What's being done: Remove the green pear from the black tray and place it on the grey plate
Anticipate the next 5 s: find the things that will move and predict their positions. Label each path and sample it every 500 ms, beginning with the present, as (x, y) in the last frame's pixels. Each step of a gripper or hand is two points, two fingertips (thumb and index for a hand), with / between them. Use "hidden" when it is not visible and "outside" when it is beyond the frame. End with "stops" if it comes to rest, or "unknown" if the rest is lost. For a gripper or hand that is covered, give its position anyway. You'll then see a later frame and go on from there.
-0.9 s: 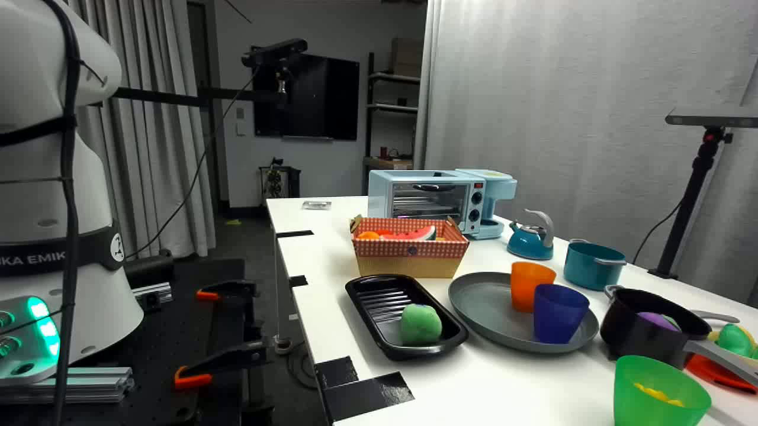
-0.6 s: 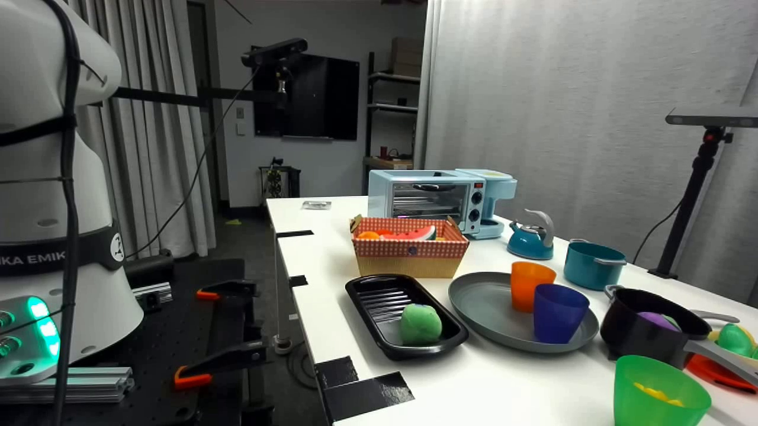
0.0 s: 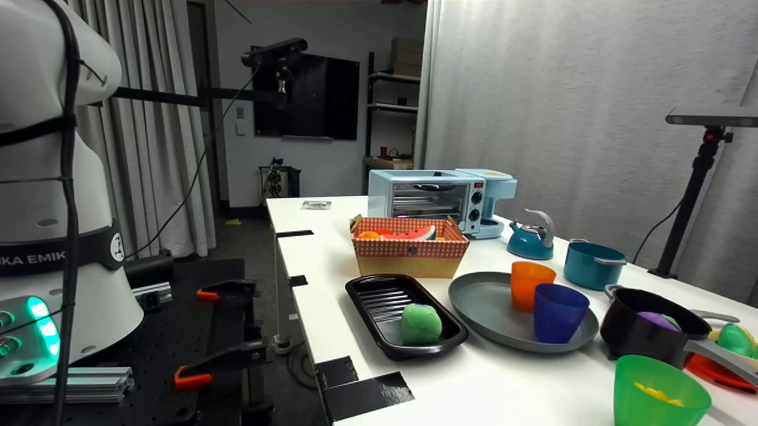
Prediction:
gripper: outside/(393, 3) outside/(392, 6) (419, 17)/(377, 46) (406, 92)/(366, 100) (402, 156)/(360, 151) (398, 193)/(354, 183) (406, 225)/(363, 214) (417, 249)/(374, 237) (422, 277)/(380, 262) (427, 299)/(385, 282) (439, 312)/(397, 295)

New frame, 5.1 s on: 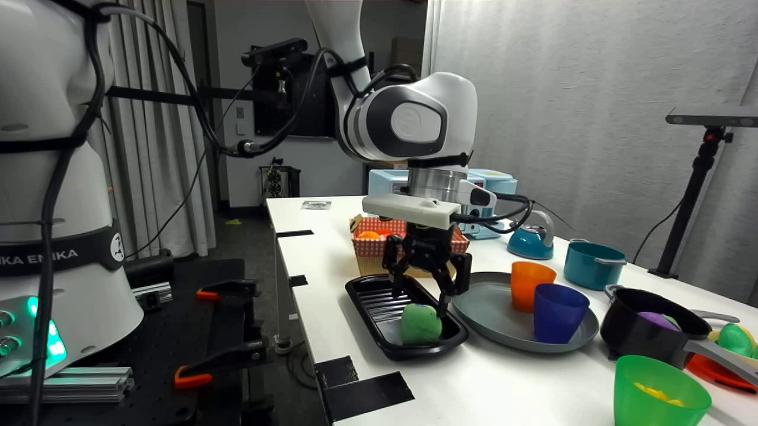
green pear: (420, 324) (414, 323) (423, 318) (444, 289) (461, 282) (477, 280) (488, 289) (492, 309) (503, 310) stops
human hand: outside outside outside (97, 130)/(127, 142) (102, 139)/(137, 151) (109, 151)/(149, 162) (109, 155)/(154, 167) (98, 148)/(143, 159) (80, 137)/(120, 147) outside outside
gripper: (439, 314)/(398, 297) (427, 329)/(405, 318) (428, 321)/(420, 318) (448, 292)/(440, 290) (475, 265)/(467, 264) (491, 273)/(483, 273) (499, 281)/(481, 281) (514, 277)/(469, 276) (515, 277)/(467, 275) (509, 263)/(460, 260) (478, 236)/(433, 232)

